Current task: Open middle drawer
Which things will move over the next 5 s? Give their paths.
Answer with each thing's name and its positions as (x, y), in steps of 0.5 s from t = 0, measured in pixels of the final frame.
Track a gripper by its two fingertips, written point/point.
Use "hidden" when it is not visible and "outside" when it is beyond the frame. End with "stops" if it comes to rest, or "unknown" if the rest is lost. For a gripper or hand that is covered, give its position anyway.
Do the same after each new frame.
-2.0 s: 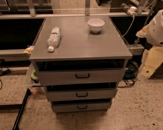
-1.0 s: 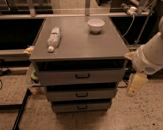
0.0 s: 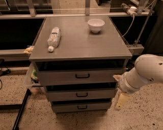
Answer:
robot gripper: (113, 76)/(117, 110) (111, 81)/(114, 114) (108, 87)/(110, 117) (108, 87)/(109, 117) (107, 88)/(109, 117) (104, 89)/(105, 117) (102, 89)/(102, 115) (100, 87)/(101, 112) (99, 85)/(100, 108) (99, 84)/(100, 107) (98, 84)/(100, 107)

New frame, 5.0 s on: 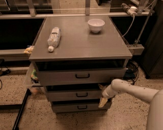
robot gripper: (98, 84)/(100, 107) (98, 85)/(100, 109) (99, 87)/(101, 110) (99, 89)/(103, 112) (99, 91)/(105, 115) (100, 95)/(107, 119) (102, 97)/(109, 124) (103, 94)/(108, 124) (104, 90)/(106, 120) (104, 88)/(104, 116) (104, 86)/(104, 113)

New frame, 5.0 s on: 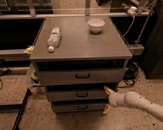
gray drawer with black handle: (81, 93) (81, 93) (81, 93) (81, 93) (81, 93) (81, 93) (81, 93) (82, 95) (82, 96) (82, 97) (82, 98)
robot gripper: (104, 86)/(104, 113) (103, 85)/(103, 111) (101, 84)/(101, 109) (99, 84)/(100, 107) (98, 84)/(100, 108) (98, 85)/(100, 108) (98, 85)/(100, 109) (97, 87)/(101, 111) (97, 89)/(102, 113) (97, 91)/(103, 115) (98, 92)/(104, 116)

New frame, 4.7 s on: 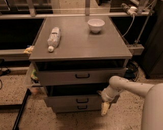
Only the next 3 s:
gray drawer with black handle: (82, 97) (82, 98) (82, 99) (82, 100) (82, 102) (82, 104) (82, 106)
robot gripper: (97, 91)/(103, 116) (99, 93)/(105, 117) (100, 94)/(107, 118) (102, 97)/(109, 122) (104, 100)/(112, 126) (106, 104)/(116, 129) (109, 109)/(120, 129)

